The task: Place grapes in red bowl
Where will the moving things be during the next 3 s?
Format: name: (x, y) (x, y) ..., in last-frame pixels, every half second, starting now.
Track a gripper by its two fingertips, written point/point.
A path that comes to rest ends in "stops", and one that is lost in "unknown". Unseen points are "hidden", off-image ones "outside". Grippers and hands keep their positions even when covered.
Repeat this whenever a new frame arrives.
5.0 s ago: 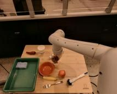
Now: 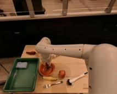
robot's right gripper: (51, 67)/(44, 66) (51, 67)/(44, 66) (54, 67)/(42, 65) stops

